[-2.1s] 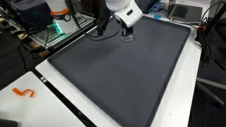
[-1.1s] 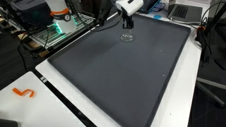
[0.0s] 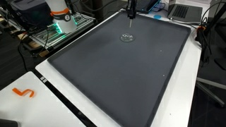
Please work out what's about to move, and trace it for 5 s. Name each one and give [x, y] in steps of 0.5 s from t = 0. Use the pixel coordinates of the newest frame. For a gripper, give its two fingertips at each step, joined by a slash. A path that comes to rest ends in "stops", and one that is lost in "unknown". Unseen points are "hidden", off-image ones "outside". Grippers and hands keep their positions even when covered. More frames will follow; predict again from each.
thin pale stick: [131, 22] [133, 16] [133, 13] [131, 16] [129, 21] [126, 24] [126, 28] [127, 31] stops
gripper: [131, 19]/[132, 17] [134, 11]/[134, 10] [134, 7]/[135, 6] [134, 8]/[135, 7] [130, 18]/[131, 16] [127, 22]/[128, 21] [128, 26]/[128, 25] [128, 29]/[129, 27] stops

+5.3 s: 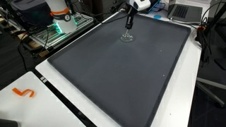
thin pale stick: [127, 31] [129, 26] [131, 18] [131, 14] [133, 12] [134, 12] [136, 14] [138, 17] [138, 19] [139, 21] [140, 22]
gripper: [128, 29]/[129, 28] [131, 24]/[131, 23] [132, 14]/[133, 13] [132, 9]/[133, 8] [133, 8]/[133, 7] [135, 6]/[135, 5] [140, 8]/[139, 8] [141, 11]/[141, 11] [142, 14]/[142, 14] [143, 16]/[143, 16] [143, 18]/[143, 18]

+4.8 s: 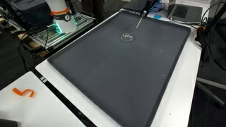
thin pale stick: [139, 22] [140, 23] [141, 23] [142, 24] [143, 25] [144, 26] [142, 26] [136, 24] [132, 23] [129, 24] [129, 23]
gripper: [143, 17]/[143, 17] [144, 18]/[144, 18] [144, 18]/[145, 18] [145, 19]/[145, 19] [150, 22]/[151, 21] [151, 24]/[151, 23] [143, 24]/[144, 22] [136, 22]/[137, 20] [131, 21]/[132, 19] [128, 22]/[128, 20] [129, 24]/[129, 22]

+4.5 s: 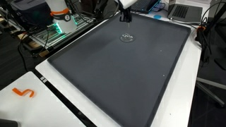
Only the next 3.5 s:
thin pale stick: [129, 24] [129, 23] [130, 23] [131, 22] [130, 16] [130, 11] [130, 7] [130, 6]
gripper: [128, 22]/[128, 20] [129, 24]/[129, 22] [130, 22]/[130, 21] [130, 19]/[131, 17] [130, 13]/[131, 12] [131, 5]/[131, 4] [132, 0]/outside unknown

